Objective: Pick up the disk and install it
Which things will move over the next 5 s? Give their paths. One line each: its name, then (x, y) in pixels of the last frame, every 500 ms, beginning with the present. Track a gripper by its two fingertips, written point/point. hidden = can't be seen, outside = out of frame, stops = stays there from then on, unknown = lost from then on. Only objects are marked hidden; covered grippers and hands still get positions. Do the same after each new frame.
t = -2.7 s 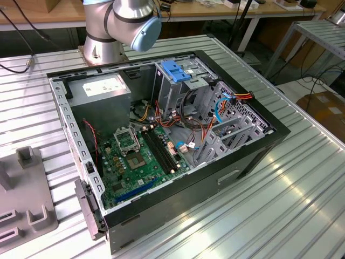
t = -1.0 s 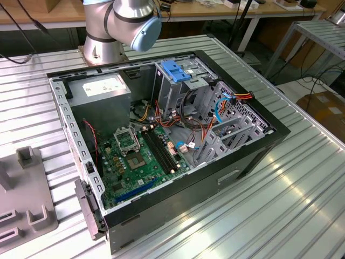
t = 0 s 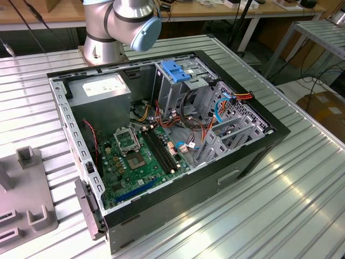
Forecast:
hard disk in blue caddy: hidden hidden hidden hidden hidden hidden hidden (2, 60) (14, 56) (25, 52) (36, 48)

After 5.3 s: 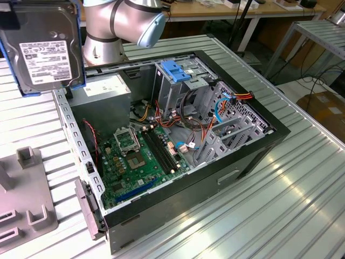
hard disk in blue caddy: (43, 46) (59, 45) (74, 45) (90, 45) (103, 45) (111, 46) (118, 48) (125, 50) (131, 51) (132, 51) (134, 51)
gripper: (10, 22)/(12, 31) (31, 21)/(33, 30) (50, 20)/(54, 29) (75, 19)/(80, 27) (83, 20)/(88, 28) (89, 21)/(94, 30) (93, 24)/(99, 32) (102, 27)/(108, 35) (115, 29)/(121, 37) stops

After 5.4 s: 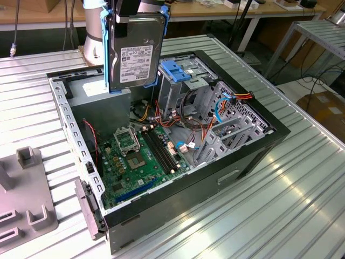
hard disk in blue caddy: (135, 51) (140, 54) (144, 57) (149, 59) (153, 62) (159, 67) (165, 74) (169, 79) (174, 82) (179, 85) (184, 89)
gripper: (117, 29)/(122, 37) (118, 31)/(124, 39) (121, 34)/(128, 43) (132, 36)/(138, 44) (138, 38)/(144, 47) (142, 42)/(149, 51) (148, 49)/(155, 59) (153, 56)/(161, 66) (158, 58)/(166, 68) (162, 60)/(170, 70) (169, 65)/(178, 75)

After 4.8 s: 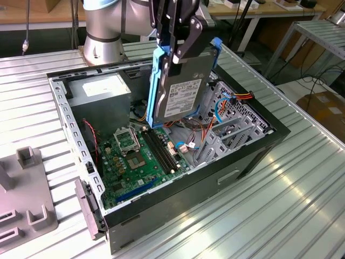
hard disk in blue caddy: (182, 86) (188, 90) (195, 91) (203, 90) (210, 90) (215, 91) (220, 94) (225, 96) (231, 96) (235, 97) (238, 97)
gripper: (166, 63)/(175, 73) (173, 67)/(182, 78) (181, 68)/(190, 78) (190, 67)/(199, 77) (199, 67)/(208, 77) (202, 70)/(212, 79) (207, 74)/(217, 84) (213, 75)/(223, 85) (219, 77)/(229, 87) (228, 76)/(238, 85) (237, 74)/(247, 83)

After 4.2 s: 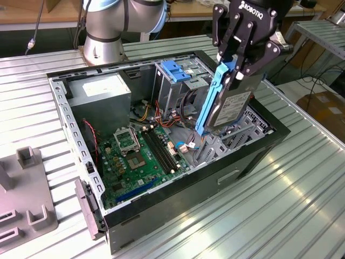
hard disk in blue caddy: (233, 97) (237, 97) (240, 97) (243, 97) (245, 97) (244, 98) (243, 100) stops
gripper: (222, 77)/(232, 86) (232, 75)/(242, 84) (240, 74)/(250, 83) (241, 75)/(250, 84) (241, 77)/(251, 86) (241, 79)/(251, 89) (241, 80)/(251, 89) (241, 81)/(251, 90) stops

